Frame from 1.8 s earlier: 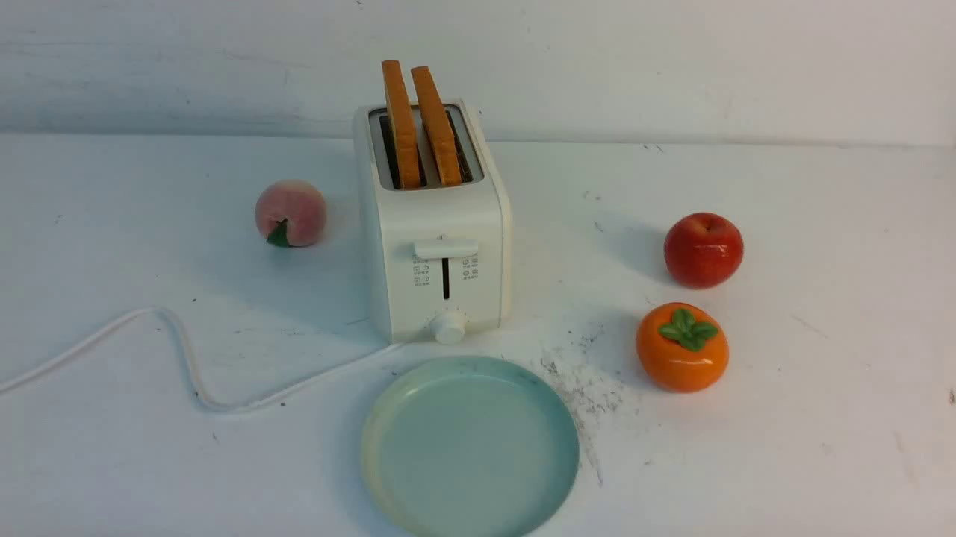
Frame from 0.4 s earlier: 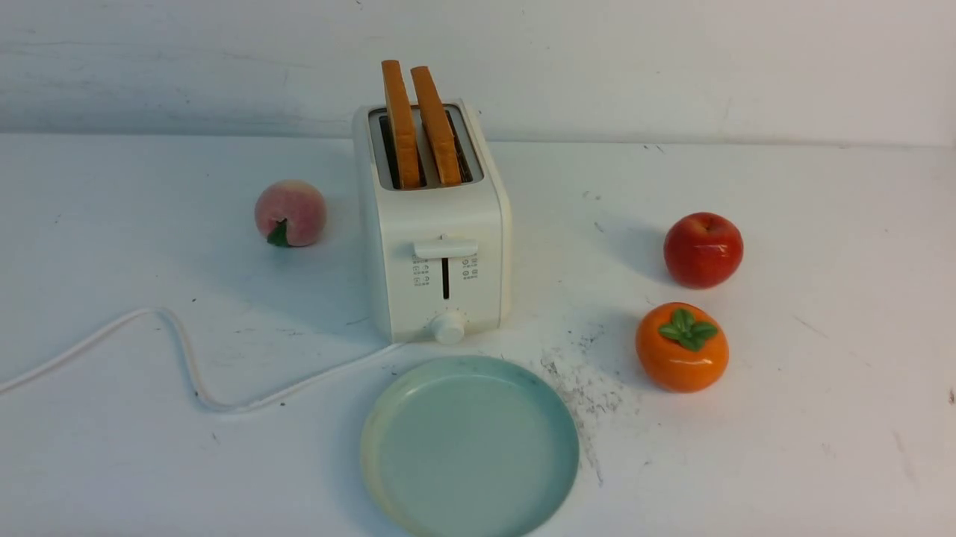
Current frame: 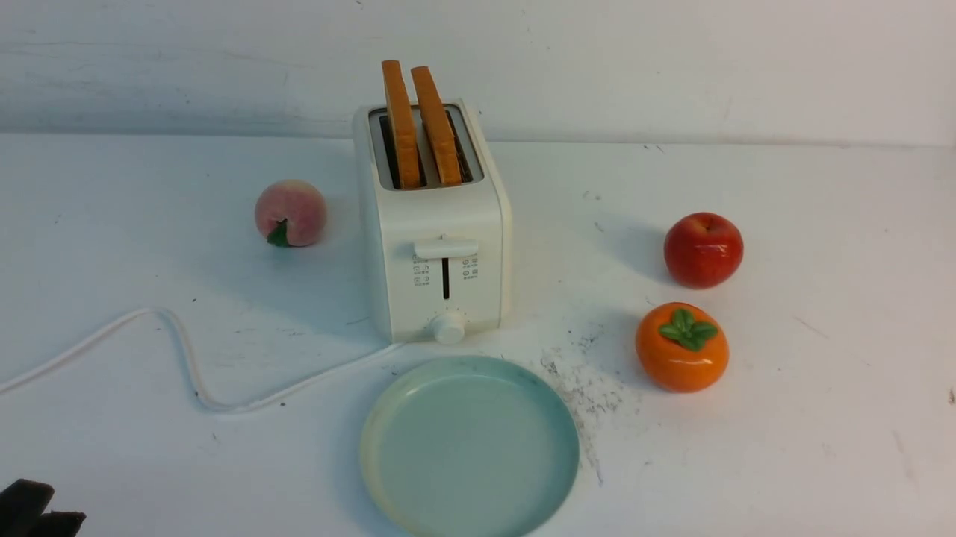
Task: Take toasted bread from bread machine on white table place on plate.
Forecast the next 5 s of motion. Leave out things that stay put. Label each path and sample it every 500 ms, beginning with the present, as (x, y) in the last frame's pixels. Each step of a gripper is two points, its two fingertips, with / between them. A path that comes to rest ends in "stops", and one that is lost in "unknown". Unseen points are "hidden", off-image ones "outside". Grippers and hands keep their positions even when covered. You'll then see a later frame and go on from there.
toasted bread slice: (435, 134) (435, 134) (435, 134) (435, 134) (435, 134) (435, 134) (435, 134) (435, 134) (435, 134) (435, 134) (446, 88)
robot's left gripper: (59, 526)/(36, 496) (53, 520)/(27, 490) (51, 519)/(25, 489) (63, 527)/(42, 497) outside outside (259, 420)/(259, 420) (265, 456)/(265, 456) stops
robot's right gripper: outside outside outside outside outside outside (571, 402)/(572, 401) (433, 141)/(458, 133) (421, 137)/(459, 122) (430, 154)/(447, 147) (445, 97)/(452, 94)

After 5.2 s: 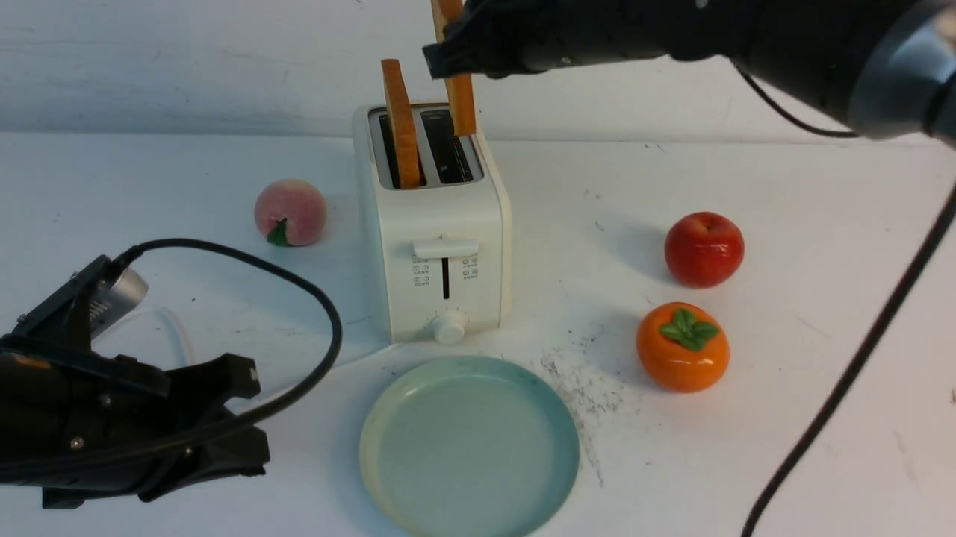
toasted bread slice: (454, 57) (644, 161) (517, 346) (452, 429) (429, 443) (422, 449) stops
pale green plate: (469, 449) (469, 449) (469, 449) (452, 451) (422, 455) (411, 456) stops
robot's left gripper: (259, 453)/(263, 450) (258, 454)/(264, 450) (258, 454)/(264, 450) (256, 455)/(265, 449) (254, 456)/(265, 449) (250, 458)/(263, 451) (252, 448)/(266, 439) (307, 197)/(307, 197) (414, 148)/(414, 148) (413, 119)/(413, 119) (382, 125)/(423, 126)
robot's right gripper: (457, 32)/(465, 29) (650, 130)/(657, 125) (542, 405)/(547, 403) (482, 390)/(487, 389) (475, 424)/(481, 424) (481, 396)/(508, 394) (538, 385)/(568, 375) (839, 282)/(839, 281) outside outside outside

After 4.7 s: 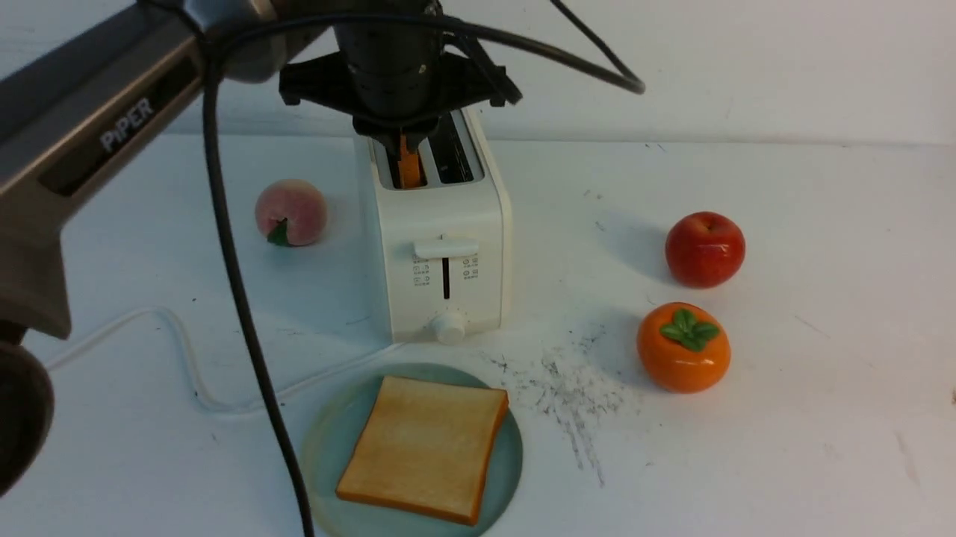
toasted bread slice: (402, 133) (403, 133) (405, 133) (394, 61) (347, 49) (386, 225) (482, 392) (485, 408) (470, 409) (452, 416) (438, 425)
robot's left gripper: (399, 139)/(411, 139) (388, 122)/(434, 123) (398, 147)/(440, 150) (412, 112)/(421, 112) outside (356, 385)/(366, 385) (460, 399)/(469, 399) (452, 419)/(461, 419) (426, 429)/(437, 431) (351, 416)/(400, 420) (325, 407)/(358, 412)

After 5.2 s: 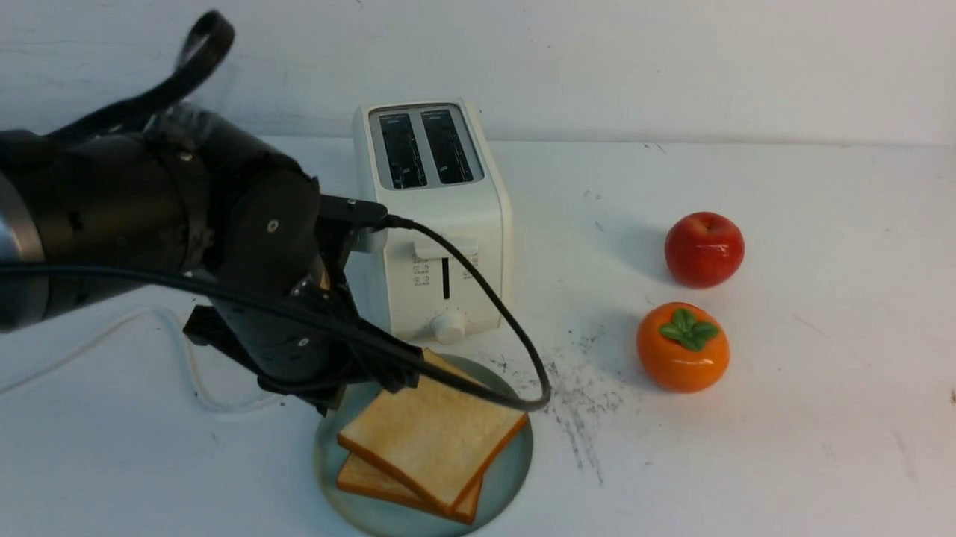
robot's left gripper: (331, 396)/(336, 397) (325, 381)/(325, 381) (323, 384)/(323, 384) (323, 384)/(323, 384) (337, 391)/(337, 391) (289, 385)/(289, 385) (21, 305)/(21, 305) outside outside (21, 446)/(23, 446) (120, 353)/(120, 353)

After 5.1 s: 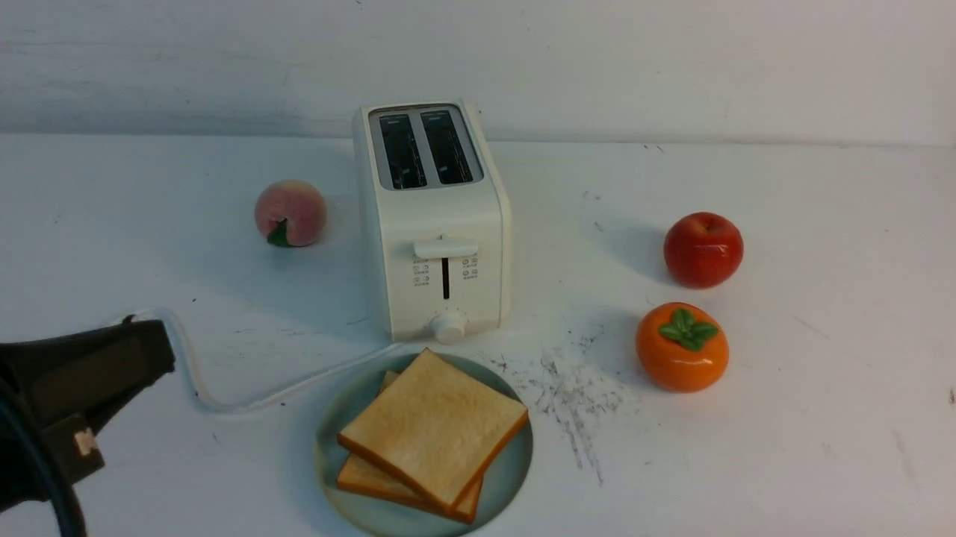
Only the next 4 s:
robot's left gripper: (158, 344)/(158, 344) (202, 411)/(202, 411) (198, 433)/(198, 433) (141, 519)/(141, 519) outside outside stops

